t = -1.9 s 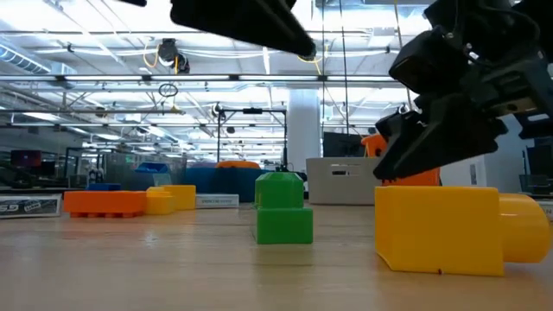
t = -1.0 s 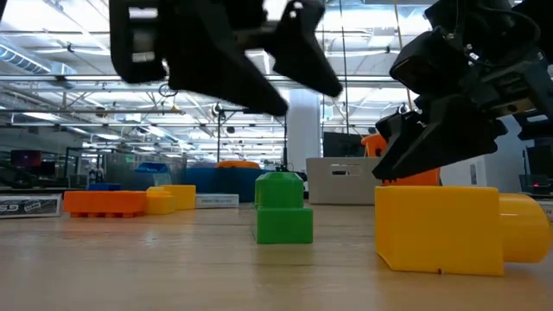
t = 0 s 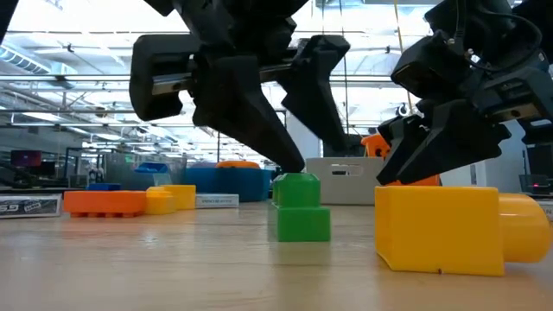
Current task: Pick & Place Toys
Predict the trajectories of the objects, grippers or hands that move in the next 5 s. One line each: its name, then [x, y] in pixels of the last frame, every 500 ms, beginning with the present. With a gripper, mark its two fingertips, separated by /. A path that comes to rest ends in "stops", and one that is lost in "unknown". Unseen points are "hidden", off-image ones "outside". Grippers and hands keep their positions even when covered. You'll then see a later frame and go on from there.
green toy block: [299, 209] [297, 203] [273, 200] [257, 200] [257, 200] [256, 200] [254, 200] [253, 198] [252, 153] [209, 102] [168, 119]
robot's left gripper: [338, 151]/[298, 170] [303, 178]/[279, 189] [297, 145]/[278, 154] [284, 138]/[255, 148] [275, 159]/[238, 172] [275, 184]/[238, 196] [272, 204]/[234, 213] [265, 205]/[242, 211] [259, 155]/[241, 162] [207, 103]/[199, 106] [163, 125]/[160, 126]

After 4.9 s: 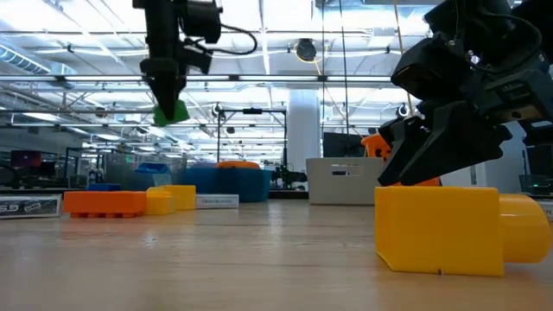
green toy block: [171, 111] [156, 148] [166, 153] [162, 173] stops
robot's left gripper: [170, 117]/[167, 118] [154, 153]/[152, 153] [163, 155]/[163, 157] [169, 150]/[169, 152] [184, 134]/[189, 133] [272, 96]/[276, 86] [270, 42]/[269, 25] [195, 34]/[181, 10] [168, 87]/[148, 60] [126, 154]/[126, 149] [110, 163]/[110, 153]
robot's right gripper: [398, 178]/[381, 180] [398, 178]/[381, 180] [397, 178]/[381, 180] [398, 178]/[381, 180] [397, 178]/[381, 180] [397, 177]/[381, 180] [401, 178]/[385, 181] [393, 144]/[378, 151] [379, 124]/[365, 133] [382, 132]/[367, 140] [383, 135]/[368, 143]

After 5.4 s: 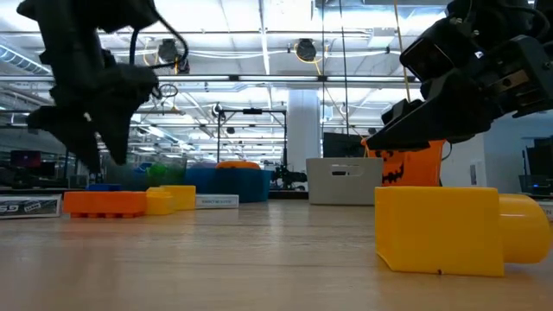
small blue toy block: [104, 195] [104, 195] [104, 195] [87, 195] [85, 195] [85, 195] [88, 195] [98, 192] [129, 159] [141, 127] [133, 147]
robot's left gripper: [103, 172]/[126, 163] [109, 178]/[137, 169] [98, 203]/[128, 198] [76, 204]/[105, 203] [69, 203]/[97, 204] [72, 202]/[94, 204] [79, 203]/[86, 203] [113, 197]/[119, 198] [142, 163]/[147, 161] [151, 122]/[157, 120] [132, 136]/[139, 137]
robot's right gripper: [382, 135]/[368, 143] [395, 148]/[379, 155] [414, 148]/[394, 156] [406, 150]/[388, 157] stops

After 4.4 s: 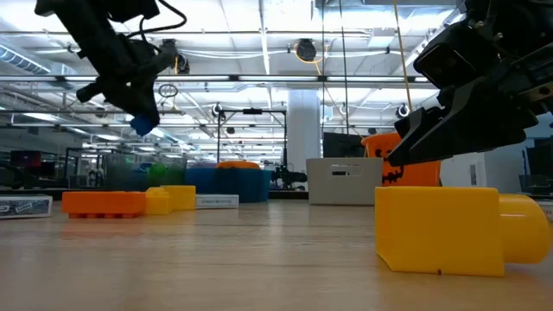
small blue toy block: [143, 124] [135, 143] [127, 162] [120, 178] hidden hidden hidden hidden hidden hidden hidden
robot's left gripper: [153, 124]/[158, 122] [136, 132]/[143, 132] [118, 147]/[127, 149] [119, 147]/[130, 149] [178, 116]/[186, 112] [217, 112]/[220, 102] [218, 55]/[213, 34] [266, 44]/[266, 29] [287, 86]/[292, 82] [285, 83]/[289, 79] [280, 95]/[284, 90]
robot's right gripper: [407, 152]/[390, 159] [408, 153]/[390, 160] [408, 154]/[390, 161] [409, 156]/[391, 162] [409, 156]/[391, 162] [409, 155]/[391, 162] [409, 155]/[391, 162] [428, 98]/[402, 113] [478, 73]/[426, 91] [475, 68]/[404, 102] [499, 99]/[383, 141]

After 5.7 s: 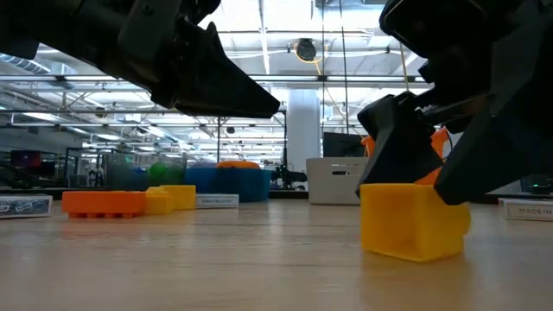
yellow toy block: [415, 221] [412, 222] [400, 218] [378, 201] [367, 141] [340, 82] [325, 55] [316, 52] [304, 52] [293, 51] [255, 72]
robot's left gripper: [273, 111]/[278, 107] [273, 112]/[277, 108] [273, 113]/[277, 108] [274, 96]/[278, 89] [279, 57]/[282, 45] [293, 57]/[295, 43] [296, 62]/[298, 49] [295, 71]/[297, 63] [296, 69]/[296, 68] [292, 69]/[292, 69] [216, 54]/[216, 54]
robot's right gripper: [429, 178]/[363, 189] [430, 197]/[363, 197] [404, 212]/[364, 204] [389, 215]/[358, 206] [367, 124]/[345, 122] [344, 55]/[329, 59] [325, 56]/[313, 60] [319, 47]/[309, 52] [319, 45]/[308, 51] [330, 49]/[316, 53] [366, 31]/[351, 41]

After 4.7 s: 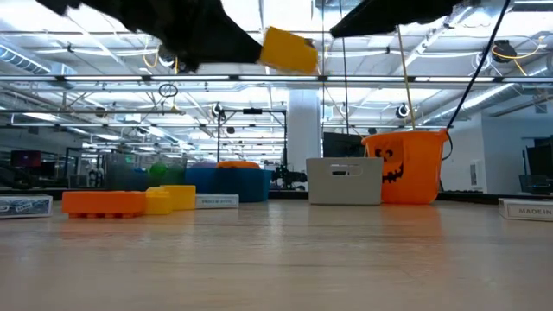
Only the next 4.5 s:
yellow toy block: [289, 51] [233, 86] [178, 120] [156, 143] [157, 159] [157, 175] hidden hidden hidden hidden
robot's left gripper: [271, 60]/[271, 60] [176, 78]/[176, 78] [150, 114]/[151, 114] [156, 143]/[156, 143] [152, 160]/[154, 161] [154, 159]/[159, 163] [173, 92]/[178, 89] [189, 56]/[190, 48] [182, 72]/[178, 60] [190, 38]/[182, 21]
robot's right gripper: [345, 27]/[332, 35] [379, 72]/[362, 77] [383, 90]/[367, 94] [384, 90]/[367, 95] [384, 91]/[368, 95] [384, 92]/[368, 96] [384, 91]/[368, 96] [384, 91]/[368, 96] [383, 90]/[368, 97] [404, 84]/[379, 94]

